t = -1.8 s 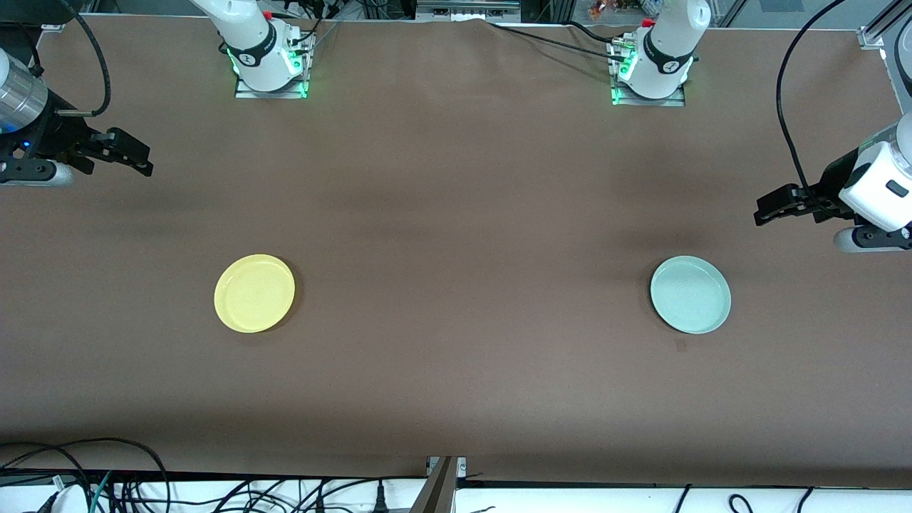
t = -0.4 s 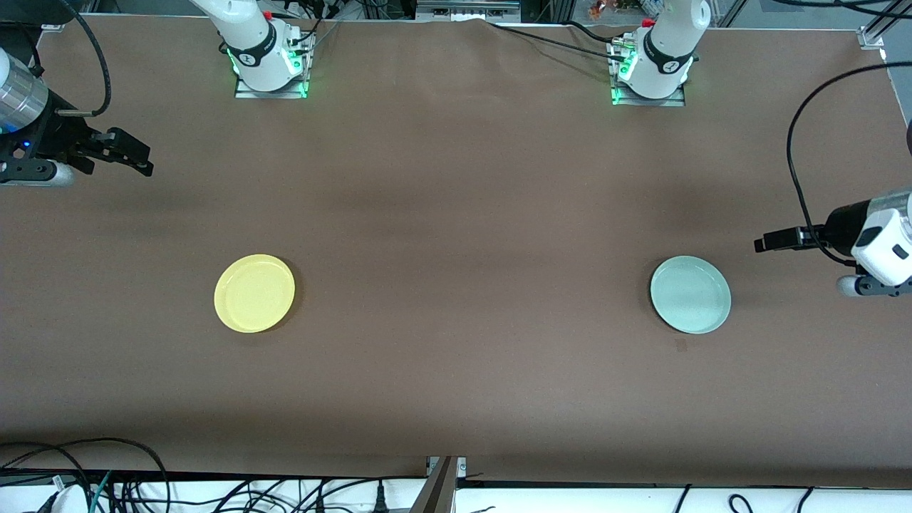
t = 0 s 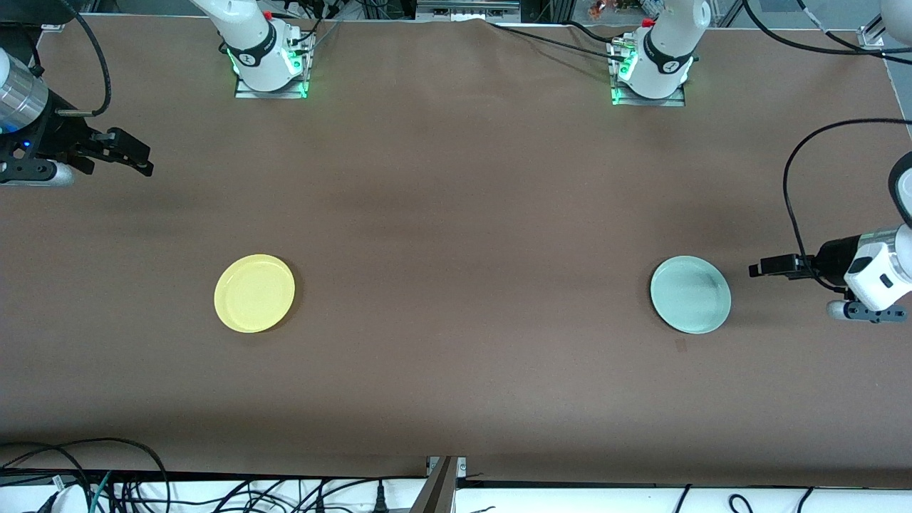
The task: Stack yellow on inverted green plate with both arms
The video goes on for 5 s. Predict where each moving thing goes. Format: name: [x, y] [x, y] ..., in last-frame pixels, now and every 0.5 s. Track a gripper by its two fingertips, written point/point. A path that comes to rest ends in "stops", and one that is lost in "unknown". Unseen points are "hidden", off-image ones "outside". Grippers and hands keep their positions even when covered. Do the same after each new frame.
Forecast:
pale green plate: [691, 295] [691, 295] [691, 295] [691, 295] [690, 295] [689, 299] [676, 315] [637, 340] [598, 364] [569, 349] [544, 322]
robot's left gripper: [752, 270]/[788, 273] [738, 286]/[767, 290] [726, 292]/[754, 294] [716, 292]/[742, 295] [714, 294]/[727, 295] [721, 297]/[721, 297] [722, 326]/[723, 326] [679, 358]/[680, 359] [629, 377]/[630, 378] [588, 347]/[588, 347] [550, 312]/[551, 312]

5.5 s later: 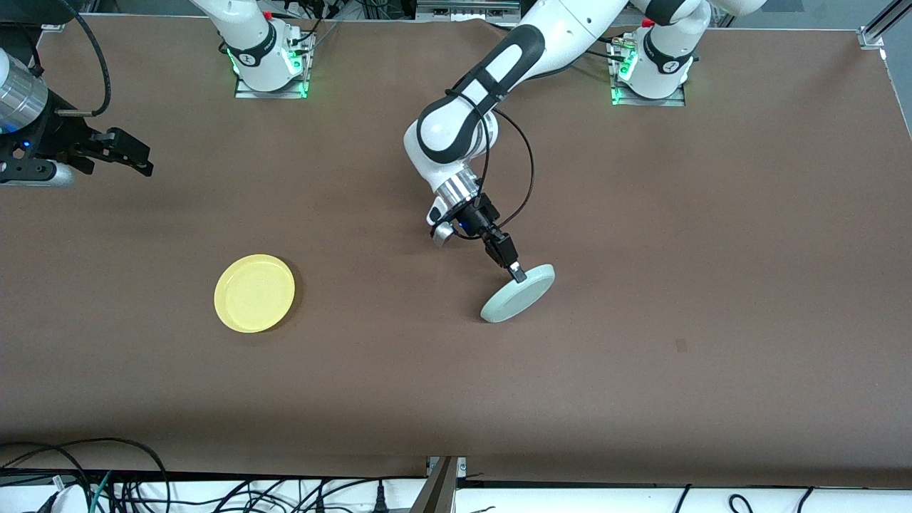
pale green plate: [517, 294] [513, 286] [502, 272] [496, 272] stops
robot's left gripper: [524, 281]/[524, 281] [515, 268]/[515, 268] [493, 249]/[504, 247] [463, 233]/[489, 234] [453, 239]/[491, 239] [547, 275]/[598, 277] [682, 286]/[736, 282] [765, 250]/[820, 245] [770, 234]/[825, 231] [776, 230]/[832, 227] [767, 222]/[823, 220]
robot's right gripper: [93, 169]/[148, 171] [93, 169]/[148, 171] [93, 169]/[148, 171] [93, 169]/[148, 171] [93, 169]/[148, 171] [93, 169]/[147, 171] [104, 185]/[154, 189] [140, 235]/[181, 241] [177, 273]/[212, 280] [202, 288]/[229, 295] [219, 292]/[221, 292]

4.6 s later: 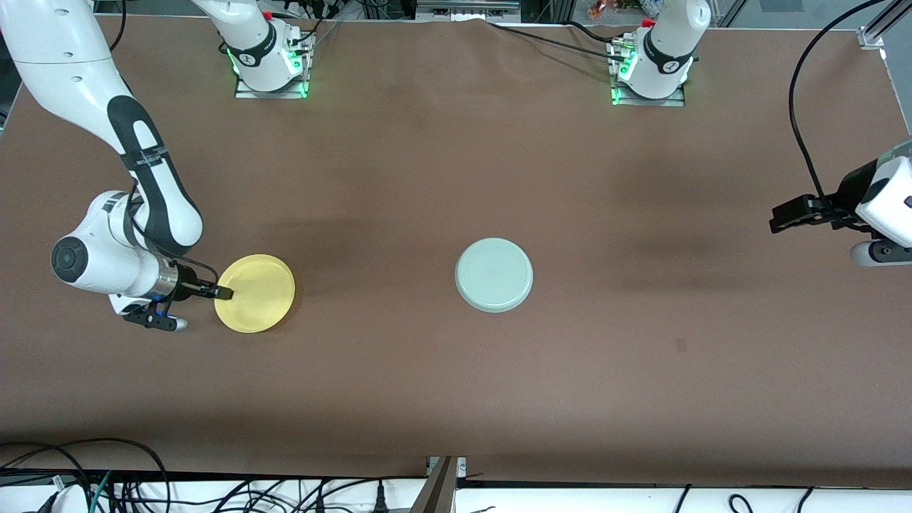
yellow plate: [255, 294] [258, 300] [306, 300] [432, 278] [492, 266] stops
robot's right gripper: [209, 290]/[229, 294] [220, 292]/[221, 292] [267, 287]/[268, 287] [397, 259]/[397, 259] [456, 250]/[456, 250] [456, 251]/[456, 252] [458, 250]/[462, 251] [440, 255]/[467, 264] [348, 254]/[387, 263] [185, 245]/[233, 246] [121, 205]/[176, 208]

